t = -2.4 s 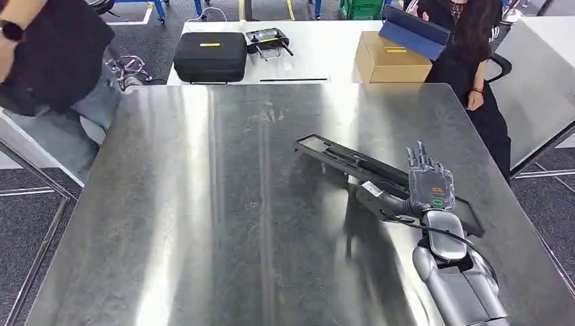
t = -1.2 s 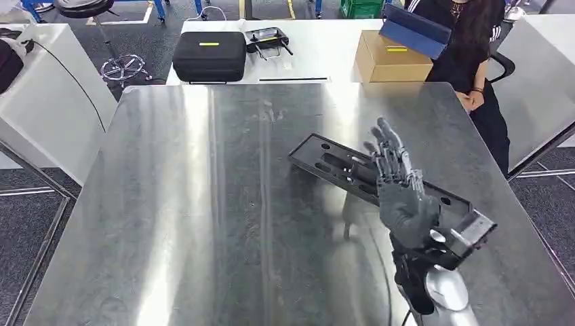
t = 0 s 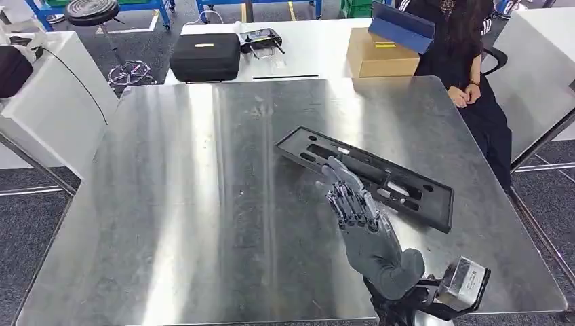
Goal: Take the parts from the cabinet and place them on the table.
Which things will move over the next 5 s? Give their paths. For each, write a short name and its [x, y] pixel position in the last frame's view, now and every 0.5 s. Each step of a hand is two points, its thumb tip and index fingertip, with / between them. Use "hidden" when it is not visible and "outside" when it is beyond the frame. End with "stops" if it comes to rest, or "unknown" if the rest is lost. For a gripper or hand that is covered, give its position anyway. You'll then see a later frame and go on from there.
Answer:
long black plastic tray: [363, 176] [375, 160] [369, 141] [364, 122] [364, 104] [366, 86] [362, 67] [357, 47] [348, 36] [346, 24] [330, 16]
right robot hand: [414, 254]/[331, 158] [411, 252]/[334, 156] [408, 246]/[334, 153] [413, 249]/[341, 154] [416, 250]/[345, 155] [413, 246]/[342, 153] [413, 245]/[344, 152] [414, 244]/[345, 152] stops

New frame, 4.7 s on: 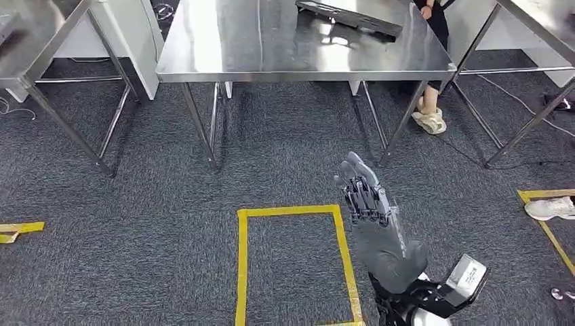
long black plastic tray: [349, 17] [318, 15] [271, 7] [205, 15] [140, 27] [79, 40] [28, 58] hidden hidden hidden hidden

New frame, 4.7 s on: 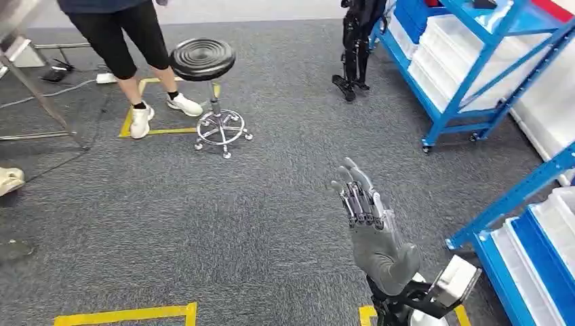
right robot hand: [411, 248]/[347, 159] [412, 249]/[348, 159] [412, 246]/[347, 158] [412, 247]/[348, 159] [410, 245]/[346, 159] [411, 244]/[348, 158] [411, 246]/[348, 158] [400, 247]/[344, 159] [346, 247]/[325, 194] [319, 255]/[316, 227] outside

